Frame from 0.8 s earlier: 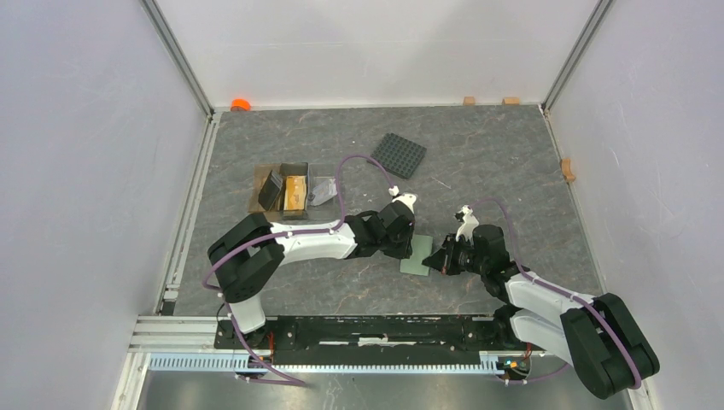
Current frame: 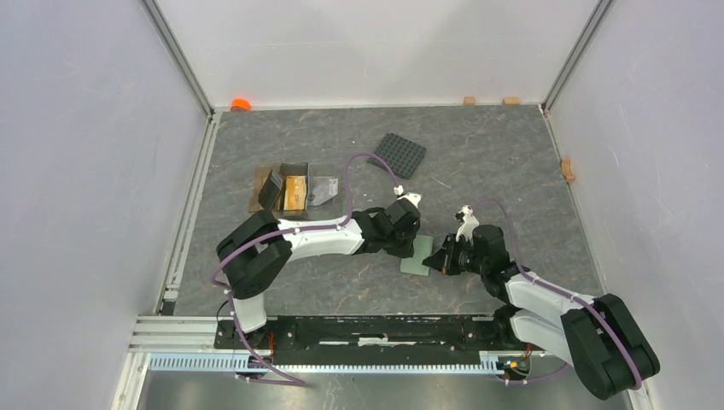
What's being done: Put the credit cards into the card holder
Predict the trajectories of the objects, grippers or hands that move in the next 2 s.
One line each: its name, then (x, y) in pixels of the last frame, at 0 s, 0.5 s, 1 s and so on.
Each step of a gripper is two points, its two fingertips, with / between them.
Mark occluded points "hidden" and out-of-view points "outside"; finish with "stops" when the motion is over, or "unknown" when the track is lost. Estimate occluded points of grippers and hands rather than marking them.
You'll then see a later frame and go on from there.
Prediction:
robot's left gripper: (413, 253)/(413, 253) (414, 254)/(414, 254) (415, 254)/(415, 254) (418, 256)/(418, 256) (415, 236)/(436, 245)
robot's right gripper: (426, 262)/(426, 262) (426, 262)/(426, 262) (426, 262)/(426, 262) (426, 261)/(426, 261) (435, 258)/(443, 257)

